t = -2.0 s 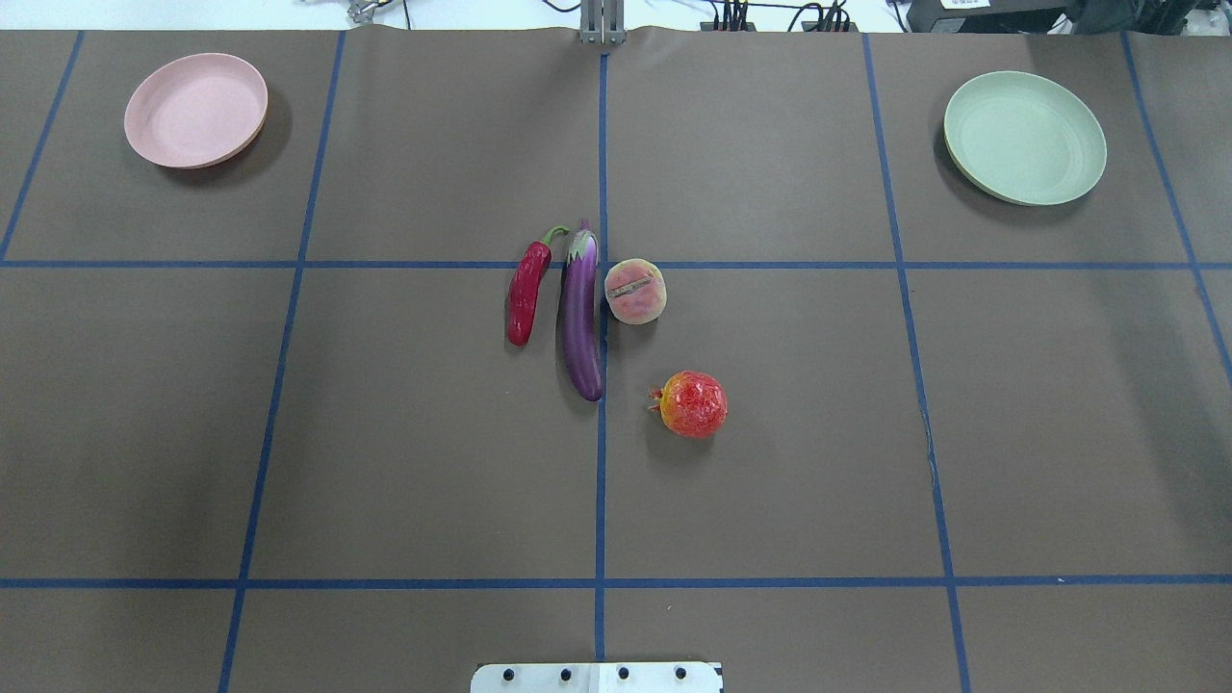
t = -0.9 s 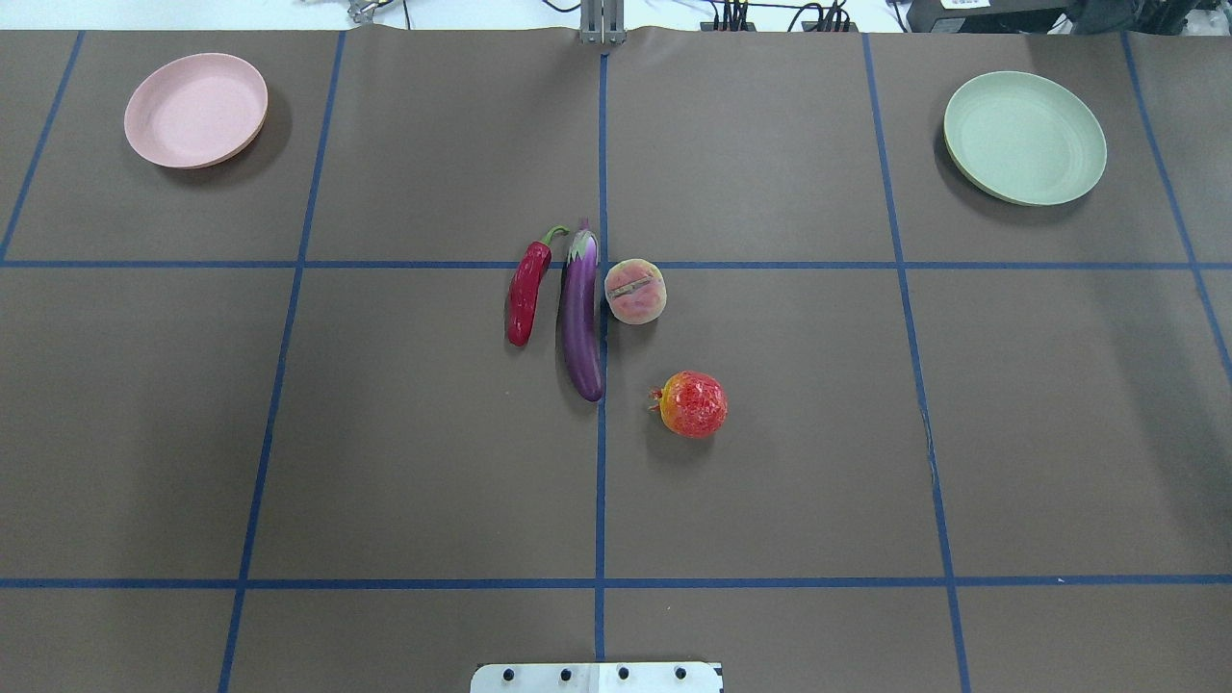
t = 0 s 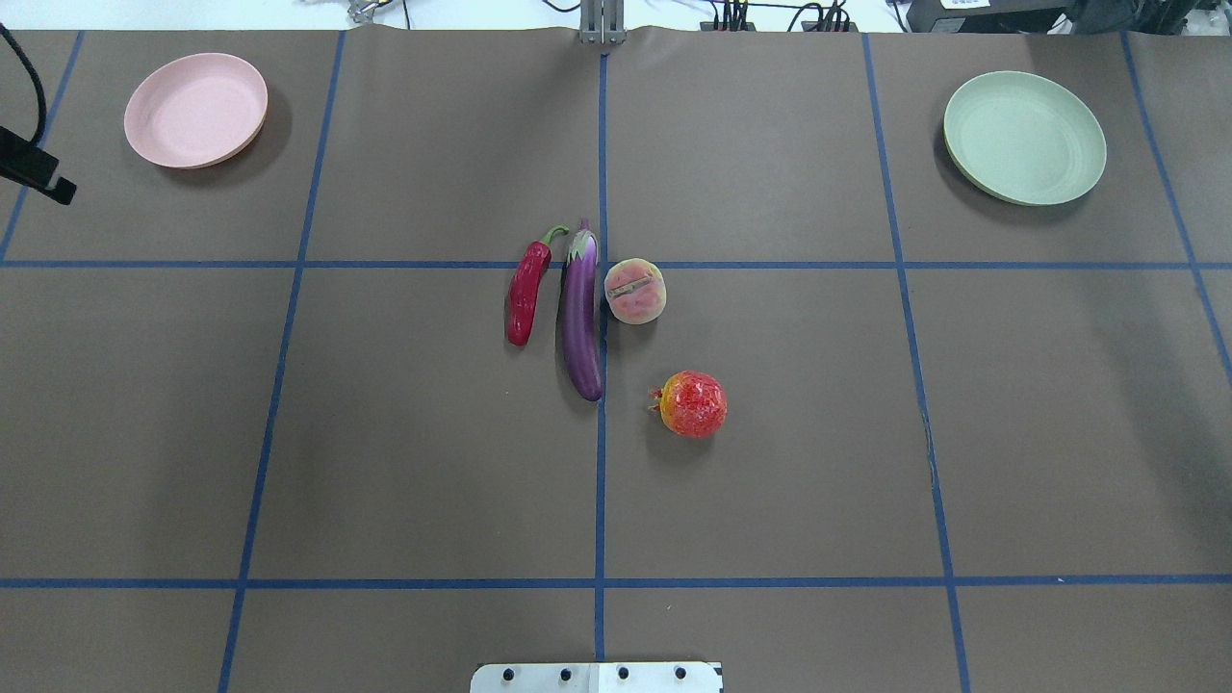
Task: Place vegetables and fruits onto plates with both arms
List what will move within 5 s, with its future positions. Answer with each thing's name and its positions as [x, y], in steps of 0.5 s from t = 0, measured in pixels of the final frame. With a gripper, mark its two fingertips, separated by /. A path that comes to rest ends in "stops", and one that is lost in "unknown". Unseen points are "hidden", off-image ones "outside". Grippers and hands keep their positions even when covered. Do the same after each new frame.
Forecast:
red chili pepper: [527, 287] [527, 287] [527, 287] [527, 287] [527, 287] [527, 287] [527, 287] [527, 287] [530, 284] [490, 247] [416, 191]
robot's left gripper: outside/[70, 198] [184, 209]/[259, 210] [362, 239]/[435, 232] [470, 262]/[536, 253] [499, 282]/[564, 274] [496, 283]/[561, 276] [494, 285]/[554, 279] [495, 291]/[553, 285] [512, 295]/[544, 292] [499, 254]/[523, 250] [420, 197]/[444, 192]
robot's right gripper: outside outside outside outside outside outside outside outside outside outside [1155, 165]/[1229, 176]

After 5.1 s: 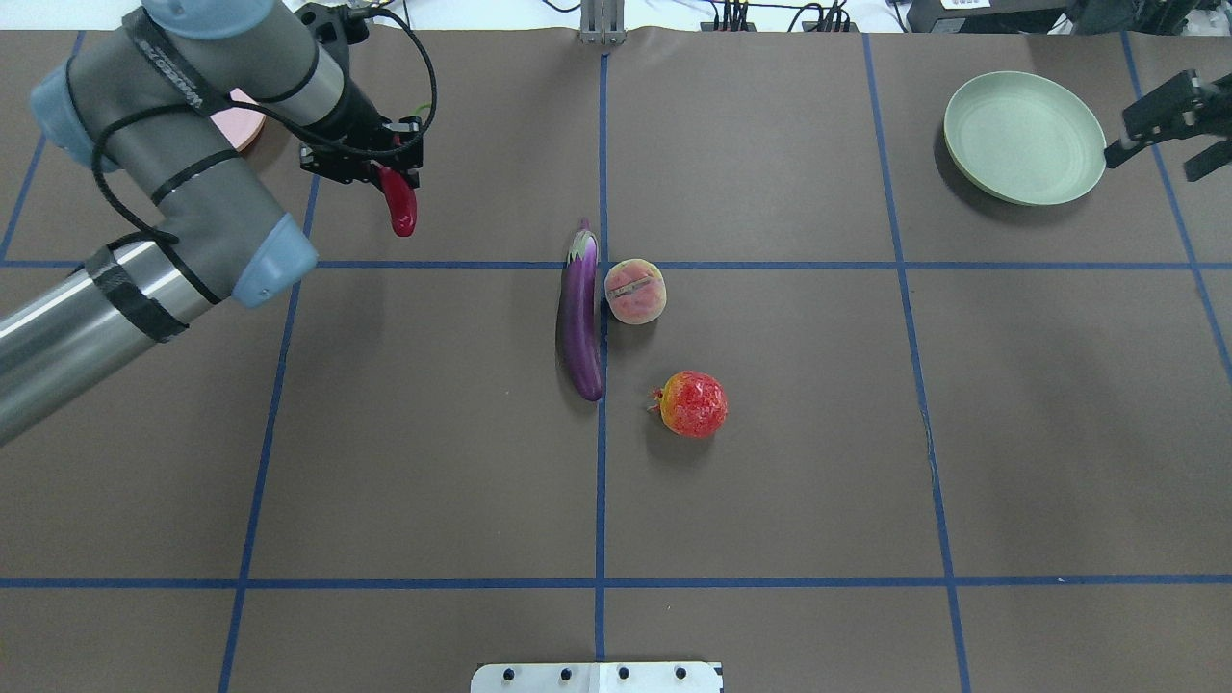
red chili pepper: [397, 177] [297, 147] [228, 129] [196, 123] [183, 122] [173, 121] [171, 121] [169, 121] [167, 117] [161, 103] [154, 89]
red pomegranate: [691, 404] [691, 404] [691, 404] [691, 404] [691, 404] [691, 404] [691, 404] [692, 404] [703, 385] [730, 323] [757, 262]
robot's left gripper: [393, 189]/[418, 184] [288, 158]/[314, 154] [213, 135]/[240, 133] [188, 131]/[215, 129] [177, 130]/[204, 128] [164, 130]/[192, 129] [163, 131]/[190, 131] [161, 131]/[188, 131] [158, 134]/[185, 133] [148, 119]/[176, 118] [144, 85]/[171, 85]
robot's right gripper: [1110, 167]/[1184, 178] [931, 226]/[1010, 238] [787, 312]/[865, 323] [711, 389]/[788, 396] [682, 412]/[757, 415] [668, 406]/[742, 410] [665, 401]/[738, 404] [661, 397]/[730, 400] [665, 392]/[725, 395] [671, 330]/[732, 339] [709, 249]/[771, 264]

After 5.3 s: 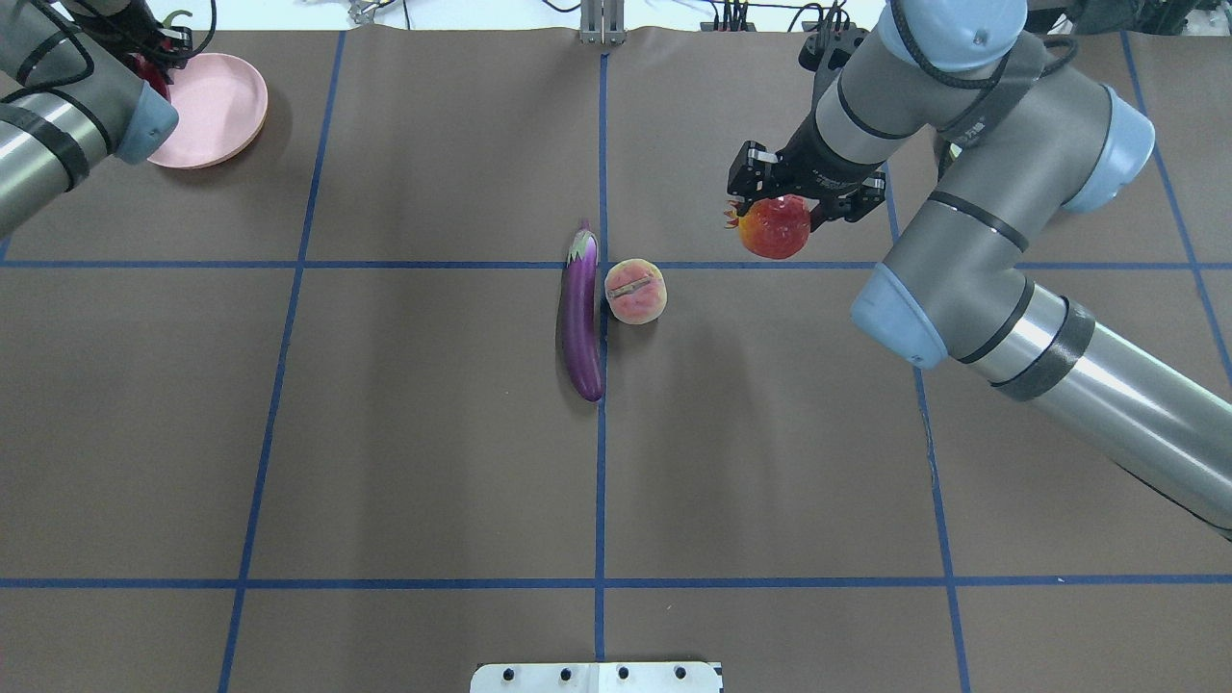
red chili pepper: [150, 81] [175, 100] stops
purple eggplant: [581, 314] [581, 314] [581, 314] [581, 314] [581, 314] [581, 314] [581, 314] [581, 314] [581, 314] [577, 308] [556, 280]
red pomegranate: [774, 223] [837, 174] [921, 125] [1010, 103] [1030, 113] [1047, 124] [1042, 139] [1049, 142] [1050, 142] [1051, 142] hidden
robot's left gripper: [146, 83]/[172, 85] [156, 95]/[203, 100] [153, 61]/[225, 68] [221, 36]/[296, 36] [368, 108]/[440, 96] [465, 193]/[537, 177] [507, 250]/[579, 239] [541, 339]/[614, 336] [544, 363]/[615, 363] [544, 359]/[610, 359] [556, 361]/[598, 360]
robot's right gripper: [743, 210]/[805, 224] [804, 164]/[866, 171] [890, 118]/[952, 115] [978, 104]/[1038, 93] [1002, 116]/[1059, 103] [1018, 127]/[1073, 113] [1016, 134]/[1081, 118] [1006, 116]/[1074, 102] [985, 98]/[1055, 89] [972, 90]/[1043, 86] [953, 90]/[1024, 89]

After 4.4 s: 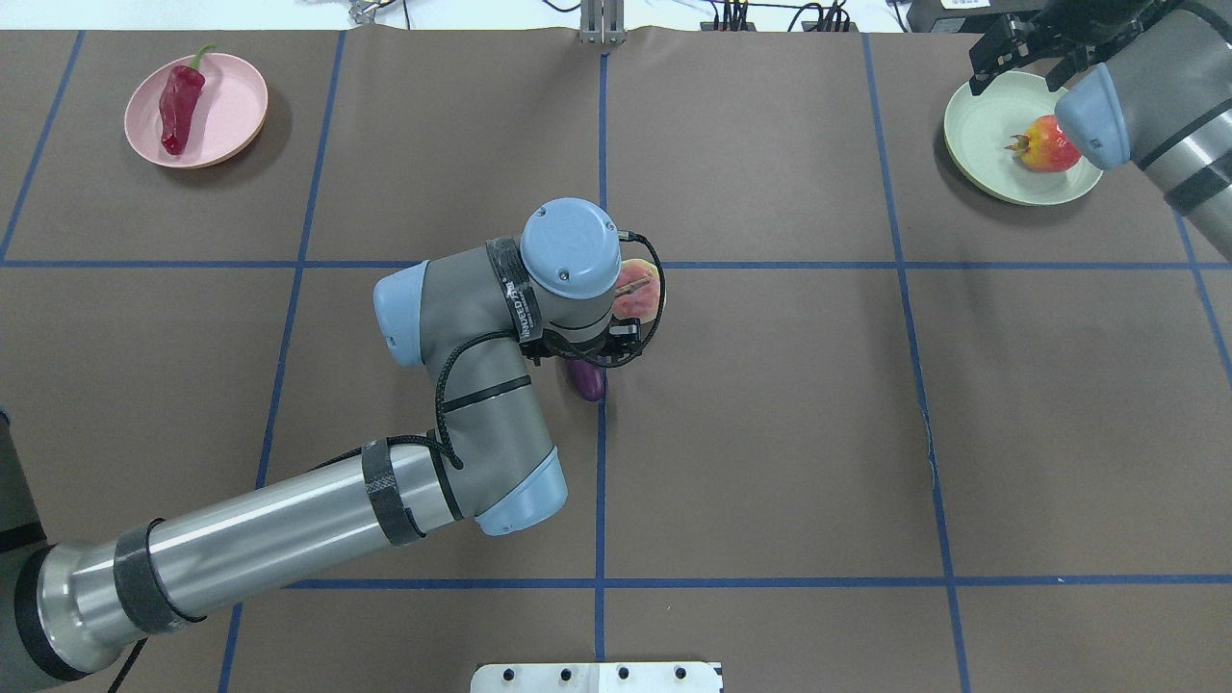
purple eggplant: [581, 314] [560, 286] [539, 258] [478, 210] [364, 137] [265, 73] [229, 52] [211, 47] [193, 61] [181, 78] [194, 85]
pink peach: [635, 291] [635, 291] [635, 291] [635, 291] [635, 291] [635, 291] [635, 291] [639, 289] [641, 249] [686, 175] [773, 115]
robot's left gripper: [543, 360]/[612, 360] [549, 360]/[603, 360] [557, 340]/[586, 339] [470, 259]/[500, 255] [343, 177]/[375, 173] [247, 123]/[279, 121] [210, 103]/[242, 102] [191, 92]/[223, 91] [175, 107]/[206, 106] [161, 127]/[191, 127] [169, 126]/[207, 126]
robot's right gripper: [974, 91]/[1045, 87] [958, 89]/[1030, 88] [915, 101]/[986, 106] [828, 140]/[900, 150] [710, 195]/[783, 205] [616, 220]/[687, 231] [601, 264]/[670, 273] [608, 288]/[670, 294] [610, 246]/[669, 257] [650, 168]/[712, 182] [740, 112]/[804, 118]

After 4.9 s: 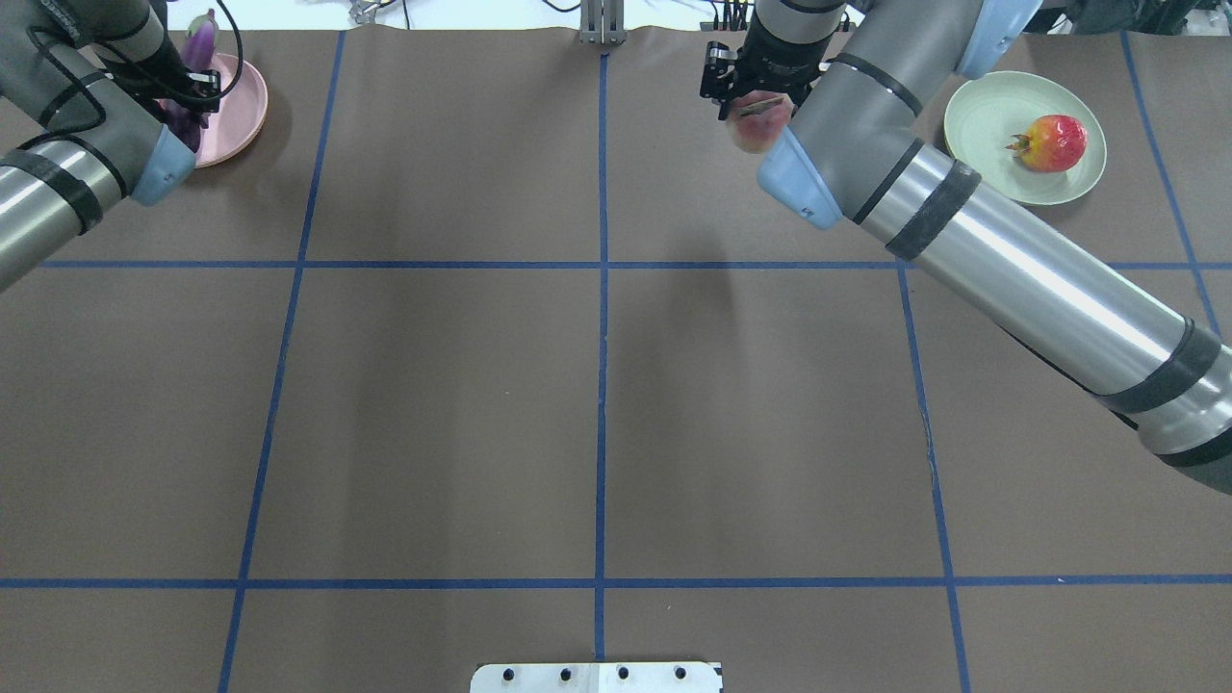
pink peach: [758, 119] [888, 81] [953, 98] [1005, 120] [989, 133] stops
robot's left gripper: [169, 127]/[204, 128] [149, 90]/[223, 91] [154, 66]/[230, 67] [156, 61]/[233, 62] [148, 46]/[224, 46] [25, 50]/[101, 63] outside outside outside outside outside
robot's right gripper: [727, 116]/[791, 124] [853, 83]/[916, 77] [943, 107]/[1002, 93] [971, 133]/[1029, 119] [958, 116]/[1028, 99] [1043, 104]/[1123, 88] [1150, 157]/outside [1209, 222]/outside outside outside outside

